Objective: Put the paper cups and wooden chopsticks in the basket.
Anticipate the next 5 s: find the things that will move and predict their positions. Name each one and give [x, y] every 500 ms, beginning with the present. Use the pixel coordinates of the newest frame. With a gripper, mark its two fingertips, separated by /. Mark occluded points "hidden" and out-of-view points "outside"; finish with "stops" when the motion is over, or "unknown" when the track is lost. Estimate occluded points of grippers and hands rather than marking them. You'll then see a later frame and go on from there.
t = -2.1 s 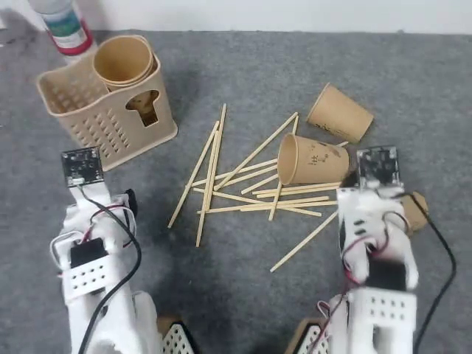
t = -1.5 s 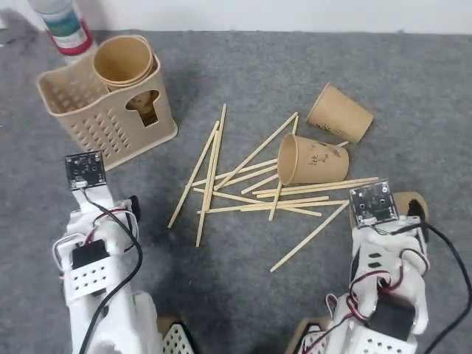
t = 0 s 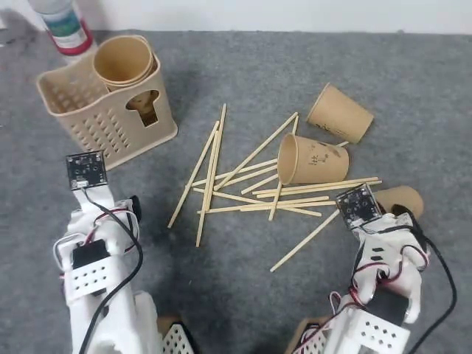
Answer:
brown paper cup: [390, 209] [392, 196] [358, 162] [262, 109] [139, 43] [113, 58] [117, 57] [123, 64] [126, 69] stops
right gripper: [389, 207]/[398, 206] [400, 193]/[412, 188] [378, 160]/[390, 153] [293, 84]/[303, 79] [162, 18]/[173, 15] [131, 32]/[141, 28] [133, 33]/[143, 30] [135, 34]/[163, 19] [197, 57]/[236, 39] [299, 96]/[336, 86] [295, 124]/[329, 110]

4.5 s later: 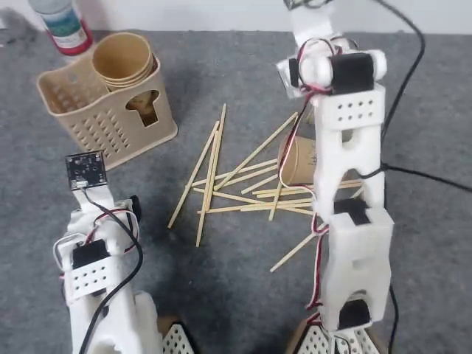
brown paper cup: [313, 160] [313, 160] [313, 161] [314, 161] [314, 161] [314, 161] [317, 159] [318, 149] [316, 134] [200, 67] [137, 43]
right gripper: [299, 96]/[336, 86] [295, 124]/[329, 110] [292, 145]/[323, 129] [292, 154]/[318, 140] [298, 156]/[315, 146] [298, 153]/[309, 147] [321, 151]/[330, 146] [336, 142]/[345, 137] [339, 128]/[349, 124] [230, 52]/[240, 48] [160, 29]/[169, 25]

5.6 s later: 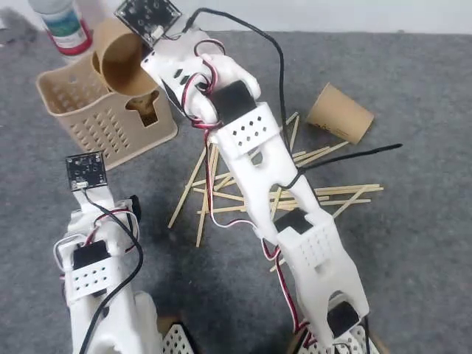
brown paper cup: [339, 114] [339, 114] [339, 114] [339, 114] [339, 114] [340, 114] [342, 114] [363, 124] [405, 143] [424, 158] [422, 160]
right gripper: [146, 44]/[156, 39] [140, 43]/[156, 31] [115, 27]/[138, 6] [128, 34]/[142, 8] [213, 53]/[240, 38] [302, 91]/[333, 79] [306, 105]/[333, 93] [340, 117]/[354, 109] [403, 133]/[413, 131] [456, 151]/[468, 155] outside

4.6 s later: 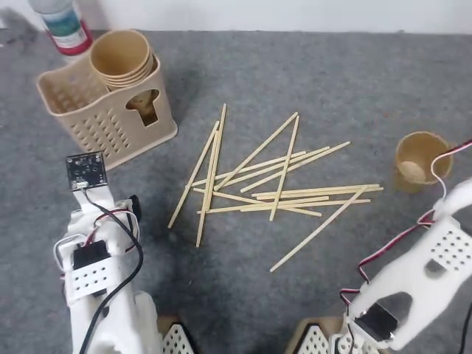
right gripper: [457, 156]/[471, 161] outside outside outside [414, 150]/[451, 152] [407, 161]/[444, 165] [420, 146]/[457, 148] [416, 165]/[455, 167] [417, 161]/[457, 162] [426, 152]/[460, 154] [435, 152]/[462, 158]

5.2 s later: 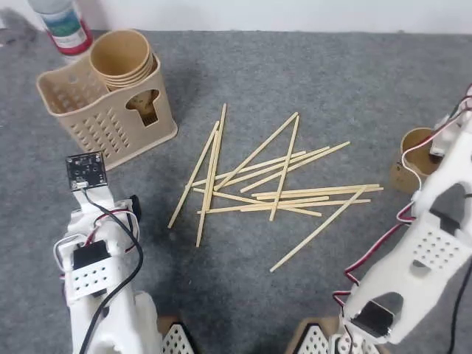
brown paper cup: [421, 160] [414, 140] [372, 67] [202, 47] [139, 46] [130, 53] [124, 50] [120, 49] [121, 54] [121, 59] [122, 60]
right gripper: [435, 158]/[456, 162] [433, 139]/[443, 142] [395, 67]/[406, 67] [226, 23]/[237, 20] [159, 21]/[169, 17] [149, 31]/[160, 26] [138, 22]/[148, 18] [131, 15]/[145, 9] [136, 16]/[156, 7] [141, 17]/[167, 5] [211, 46]/[242, 35]

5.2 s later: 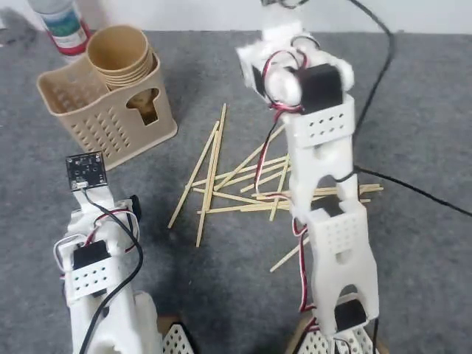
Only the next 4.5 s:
brown paper cup: [127, 69] [127, 69] [127, 69] [127, 69] [127, 69] [127, 69] [127, 69] [139, 70] [179, 71] [219, 75]
brown paper cup: [125, 65] [125, 65] [125, 65] [125, 65] [125, 65] [125, 65] [125, 65] [137, 65] [178, 67] [219, 72]
brown paper cup: [122, 60] [122, 60] [122, 60] [122, 60] [122, 60] [122, 60] [122, 60] [135, 61] [176, 63] [218, 68]
stack of brown paper cups: [129, 77] [129, 77] [129, 77] [129, 77] [129, 77] [129, 77] [129, 77] [141, 77] [180, 78] [220, 82]
beige plastic basket: [109, 109] [109, 109] [109, 109] [109, 109] [109, 109] [109, 109] [109, 109] [121, 107] [158, 100] [197, 96]
wooden chopstick: [216, 157] [216, 157] [216, 157] [216, 157] [216, 157] [216, 157] [216, 157] [216, 157] [221, 158] [233, 162]
left gripper: [127, 200]/[135, 197] [126, 199]/[134, 196] [130, 201]/[138, 199] [135, 205]/[144, 202] [125, 198]/[135, 194] [62, 140]/[75, 134] [43, 98]/[55, 93] [77, 101]/[89, 97] [117, 96]/[129, 94] [151, 93]/[163, 93]
right gripper: [257, 65]/[289, 56] [348, 85]/[381, 83] [348, 138]/[376, 138] [343, 180]/[365, 181] [339, 214]/[357, 215] stops

